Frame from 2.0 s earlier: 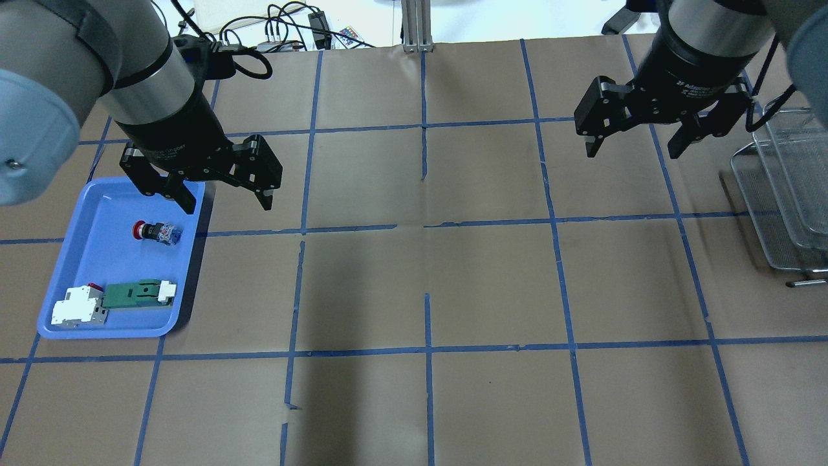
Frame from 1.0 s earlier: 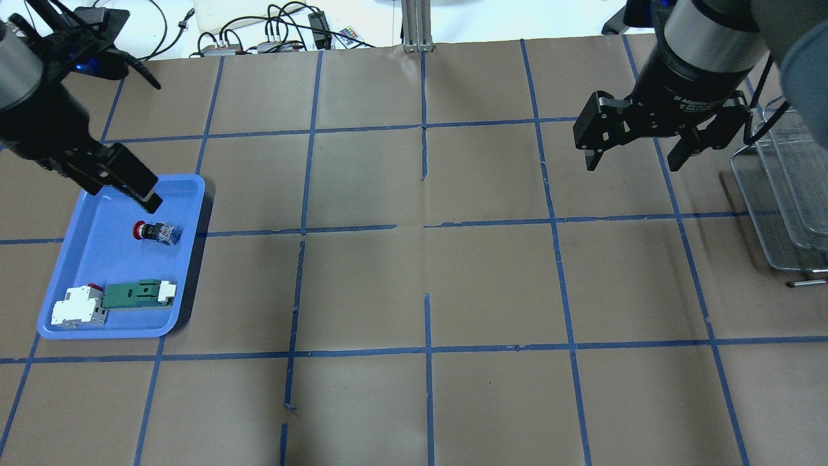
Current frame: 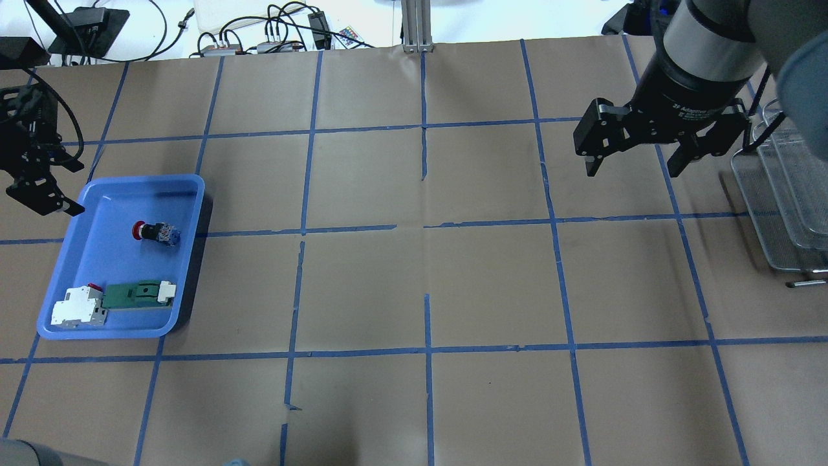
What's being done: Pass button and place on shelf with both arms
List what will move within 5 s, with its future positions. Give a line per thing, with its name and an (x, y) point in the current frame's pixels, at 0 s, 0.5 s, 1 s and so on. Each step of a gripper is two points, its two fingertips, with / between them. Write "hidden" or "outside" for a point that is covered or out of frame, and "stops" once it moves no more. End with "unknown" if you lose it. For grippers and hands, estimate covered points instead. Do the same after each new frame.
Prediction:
red push button: (157, 232) (157, 232) (157, 232) (157, 232) (157, 232) (155, 222) (190, 193) (269, 167) (341, 166) (414, 164) (472, 163)
robot's left gripper: (77, 171)/(78, 211) (103, 184)/(93, 223) (130, 193)/(119, 231) (146, 208)/(134, 244) (150, 219)/(142, 242) (150, 213)/(144, 231) (184, 184)/(177, 203) (266, 157)/(259, 177) (361, 149)/(356, 171) (414, 152)/(414, 175) (454, 157)/(455, 181)
robot's right gripper: (594, 166)/(669, 167) (596, 165)/(671, 166) (595, 164)/(670, 166) (596, 159)/(671, 170) (599, 145)/(669, 167) (609, 136)/(672, 174) (620, 127)/(674, 178) (629, 140)/(674, 198) (622, 115)/(652, 178) (600, 93)/(618, 158) (574, 103)/(584, 167)

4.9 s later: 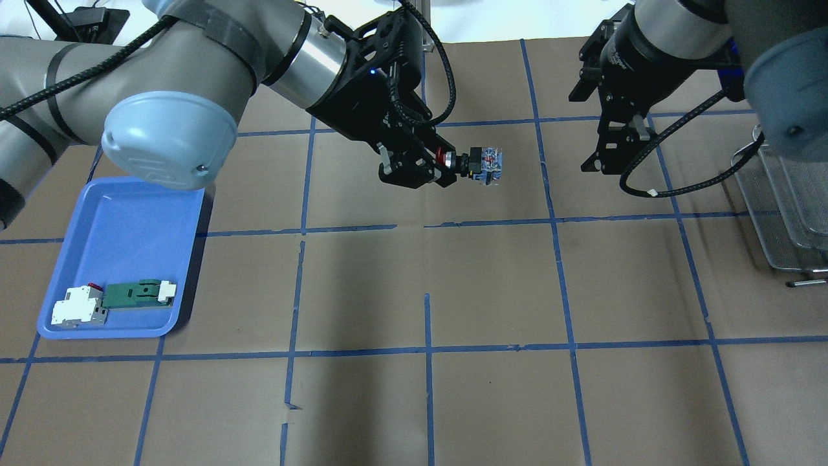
red push button: (471, 163) (477, 162) (481, 161) (481, 157) (481, 155) (481, 156) (480, 160) (477, 163) (479, 163) (525, 156) (632, 139)
robot's left gripper: (449, 155)/(450, 180) (460, 157)/(462, 182) (460, 154)/(462, 180) (460, 150)/(462, 176) (461, 147)/(463, 174) (461, 148)/(464, 175) (461, 152)/(464, 180) (459, 167)/(462, 195) (442, 144)/(453, 200) (367, 136)/(398, 186) (269, 159)/(314, 203)
robot's right gripper: (580, 99)/(592, 163) (561, 118)/(570, 183) (532, 128)/(540, 193) (512, 133)/(519, 199) (501, 141)/(509, 207) (499, 143)/(507, 207) (498, 154)/(504, 198) (498, 161)/(502, 190) (497, 159)/(501, 188) (530, 151)/(537, 179) (634, 130)/(649, 155)

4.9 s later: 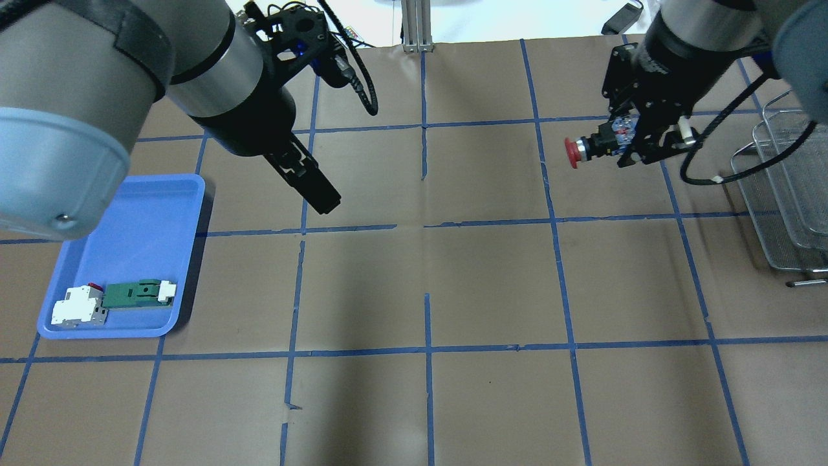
red push button: (604, 141) (721, 133) hidden hidden hidden hidden hidden hidden hidden hidden hidden
robot's left gripper: (291, 157)/(332, 204) (196, 159)/(255, 188) (174, 172)/(240, 191) (161, 176)/(233, 176) (145, 173)/(217, 169) (147, 180)/(219, 174) stops
robot's right gripper: (609, 135)/(623, 160) (732, 124)/(755, 147) (794, 127)/(823, 146) outside outside outside outside outside (795, 135)/outside (678, 173)/(753, 180) (585, 193)/(657, 199)

